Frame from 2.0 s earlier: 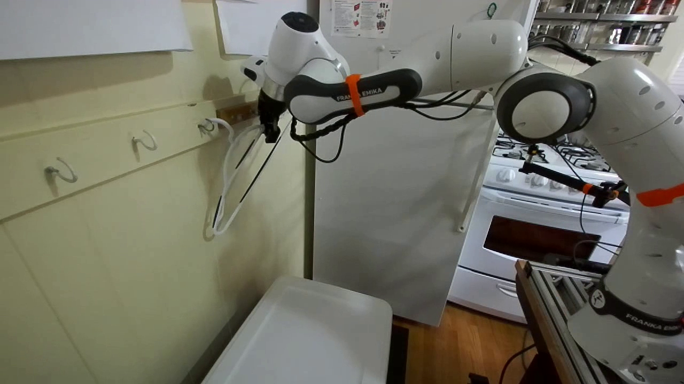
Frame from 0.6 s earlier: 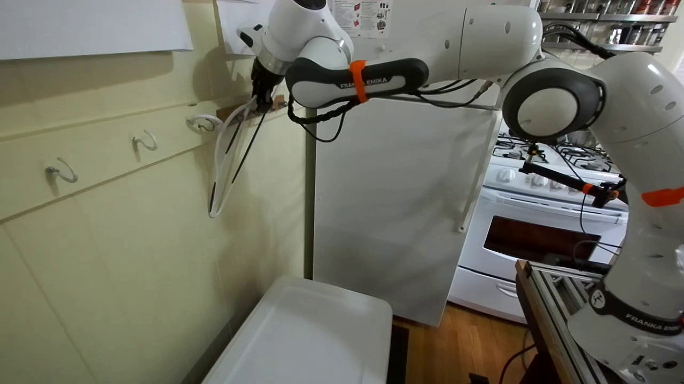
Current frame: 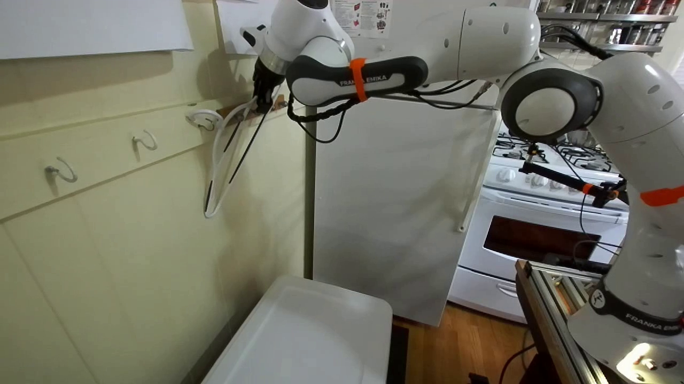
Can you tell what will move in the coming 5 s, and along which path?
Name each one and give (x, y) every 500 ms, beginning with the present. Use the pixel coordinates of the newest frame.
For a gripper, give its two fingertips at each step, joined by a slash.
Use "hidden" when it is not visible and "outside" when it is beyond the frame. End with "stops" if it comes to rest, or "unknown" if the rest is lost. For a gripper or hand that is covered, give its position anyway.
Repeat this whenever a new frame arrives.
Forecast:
white clothes hanger: (234, 144) (232, 142) (232, 141) (232, 145) (234, 157) (236, 165) (233, 161) (230, 159) (229, 157) (231, 155) (234, 161)
gripper: (256, 100)/(256, 100) (257, 101)/(257, 101) (258, 103)/(258, 103) (258, 106)/(258, 106) (265, 122)/(265, 122) (267, 135)/(267, 135) (265, 124)/(265, 124) (264, 124)/(264, 124) (264, 126)/(264, 126) (267, 127)/(267, 127) (268, 133)/(268, 133)

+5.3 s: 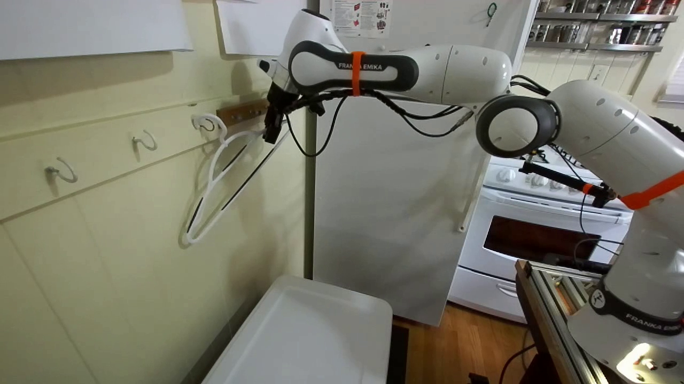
gripper: (266, 141)/(266, 141) (268, 145)/(268, 145) (268, 140)/(268, 140) (268, 139)/(268, 139) (266, 133)/(266, 133) (267, 135)/(267, 135) (269, 146)/(269, 146) (269, 145)/(269, 145) (273, 139)/(273, 139) stops

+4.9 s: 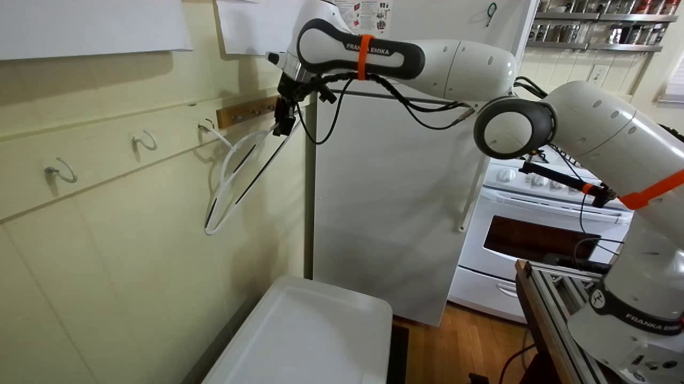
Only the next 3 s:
white clothes hanger: (247, 165) (200, 189) (209, 190) (227, 186) (224, 188) stops
gripper: (278, 135)/(278, 136) (272, 134)/(276, 144) (262, 142)/(269, 156) (251, 149)/(249, 167) (248, 158)/(232, 179) (253, 168)/(229, 190) (251, 159)/(229, 187)

